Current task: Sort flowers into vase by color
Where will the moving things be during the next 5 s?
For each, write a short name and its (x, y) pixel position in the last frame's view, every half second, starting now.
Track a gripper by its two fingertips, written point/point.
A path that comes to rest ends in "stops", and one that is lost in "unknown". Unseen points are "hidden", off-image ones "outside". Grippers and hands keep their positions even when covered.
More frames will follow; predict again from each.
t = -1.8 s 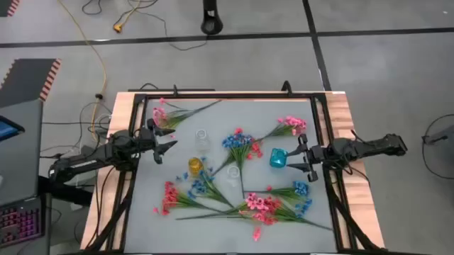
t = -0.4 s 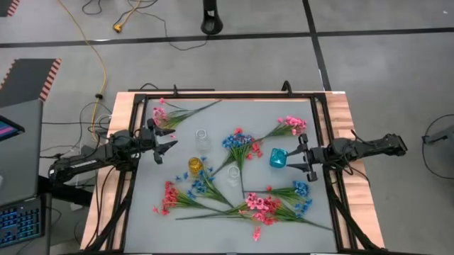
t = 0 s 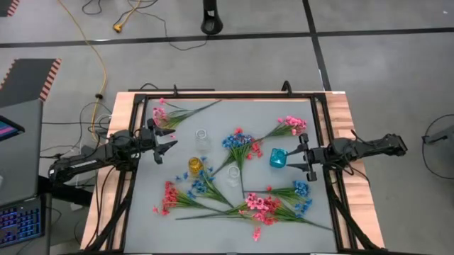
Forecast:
robot's right gripper: (286, 164)/(284, 155) (299, 154)/(296, 145) (300, 154)/(297, 144) (299, 135)/(296, 127) (299, 125)/(300, 116) (289, 117)/(295, 108) (273, 119)/(278, 110) (270, 113)/(274, 104) (277, 129)/(279, 119) (278, 141)/(277, 131) (280, 135)/(279, 133)

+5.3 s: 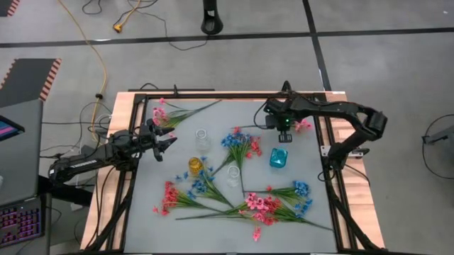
pink flower bunch: (285, 125) (284, 114) (272, 108) (255, 103) (241, 110) (227, 117) (220, 121) (219, 121) (218, 120) (217, 118) (215, 112)
robot's left gripper: (175, 130)/(177, 138) (174, 130)/(177, 138) (174, 130)/(177, 138) (172, 125)/(172, 132) (174, 128)/(171, 130) (186, 135)/(183, 136) (200, 138)/(200, 140) (213, 142)/(212, 144) (213, 143)/(213, 143) (213, 142)/(213, 142) (213, 133)/(213, 133)
robot's right gripper: (280, 127)/(279, 127) (281, 116)/(281, 116) (270, 110)/(270, 109) (252, 104)/(252, 103) (235, 114)/(235, 113) (219, 125)/(219, 124) (210, 128)/(209, 128) (209, 129)/(209, 129) (209, 129)/(209, 129) (209, 131)/(209, 127) (211, 129)/(212, 122)

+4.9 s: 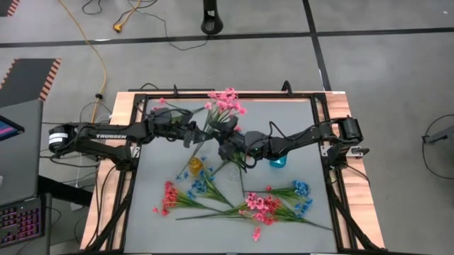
pink flower bunch: (216, 115) (211, 99) (207, 91) (198, 84) (208, 92) (208, 103) (209, 113) (210, 113) stops
robot's left gripper: (213, 136)/(213, 136) (210, 120)/(210, 120) (209, 110)/(209, 110) (207, 102)/(207, 102) (214, 110)/(214, 110) (217, 116)/(217, 118) (211, 119)/(213, 126) (196, 118)/(198, 125) (179, 109)/(184, 116) (183, 106)/(188, 112) (188, 107)/(191, 114)
robot's right gripper: (209, 132)/(210, 124) (216, 124)/(219, 116) (228, 115)/(233, 105) (237, 110)/(242, 101) (235, 115)/(239, 106) stops

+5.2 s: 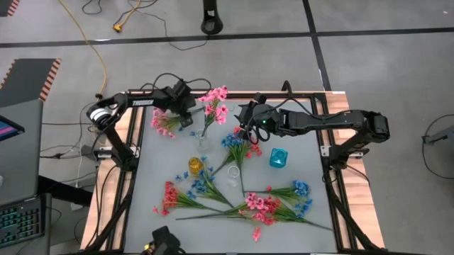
pink flower bunch: (175, 118) (174, 118) (173, 119) (167, 120) (162, 122) (159, 124) (157, 126) (150, 139) (152, 154) (158, 171) (165, 188)
robot's left gripper: (187, 109)/(190, 116) (185, 112)/(186, 117) (186, 117)/(186, 117) (182, 117)/(182, 117) (174, 119)/(174, 119) (169, 119)/(169, 119) (174, 121)/(174, 121) (168, 124)/(168, 124) (161, 143)/(161, 143) (175, 160)/(175, 160) (185, 173)/(185, 173)
robot's right gripper: (235, 115)/(239, 106) (235, 115)/(239, 106) (235, 115)/(239, 106) (235, 115)/(239, 106) (232, 126)/(234, 116) (231, 137)/(232, 127) (230, 148)/(230, 138) (224, 149)/(225, 138) (219, 156)/(219, 144) (206, 167)/(206, 156) (191, 170)/(189, 160)

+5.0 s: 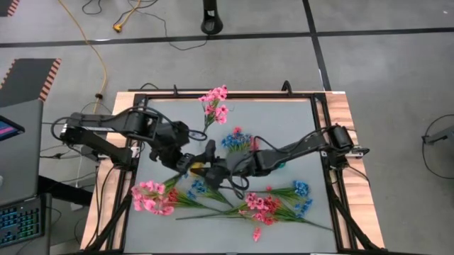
pink flower bunch: (165, 188) (166, 187) (168, 190) (177, 185) (192, 162) (191, 140) (189, 134) (190, 132) (190, 133) (186, 129) (179, 119)
robot's left gripper: (185, 173)/(185, 173) (188, 175)/(188, 175) (188, 172)/(190, 174) (189, 159)/(190, 165) (168, 138)/(169, 145) (178, 144)/(178, 150) (195, 141)/(195, 149) (206, 140)/(207, 148) (209, 142)/(209, 144) (209, 143)/(209, 143) (203, 130)/(203, 130)
robot's right gripper: (191, 170)/(189, 160) (192, 170)/(191, 165) (194, 169)/(193, 168) (205, 169)/(205, 169) (220, 154)/(220, 154) (210, 149)/(210, 149) (202, 148)/(202, 148) (202, 148)/(202, 148) (202, 149)/(202, 148) (202, 150)/(203, 146) (217, 146)/(219, 139)

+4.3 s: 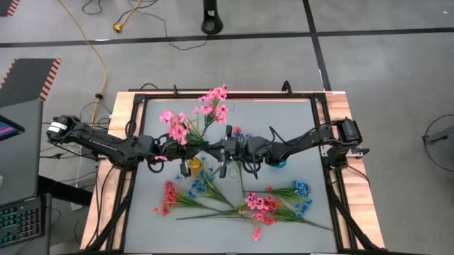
pink flower bunch: (189, 133) (182, 123) (175, 112) (172, 105) (185, 109) (190, 116) (192, 119) stops
robot's left gripper: (209, 143)/(209, 143) (206, 136)/(206, 136) (195, 123)/(195, 123) (188, 114)/(188, 114) (200, 123)/(200, 123) (200, 125)/(203, 128) (194, 133)/(198, 140) (187, 135)/(190, 143) (186, 141)/(189, 149) stops
robot's right gripper: (202, 149)/(202, 147) (209, 147)/(211, 141) (228, 143)/(229, 137) (235, 146)/(236, 140) (235, 146)/(237, 140) (235, 146)/(237, 140) (238, 147)/(240, 141) (243, 149)/(246, 144) (242, 151)/(245, 148) (241, 156)/(243, 154) (240, 158)/(243, 156)

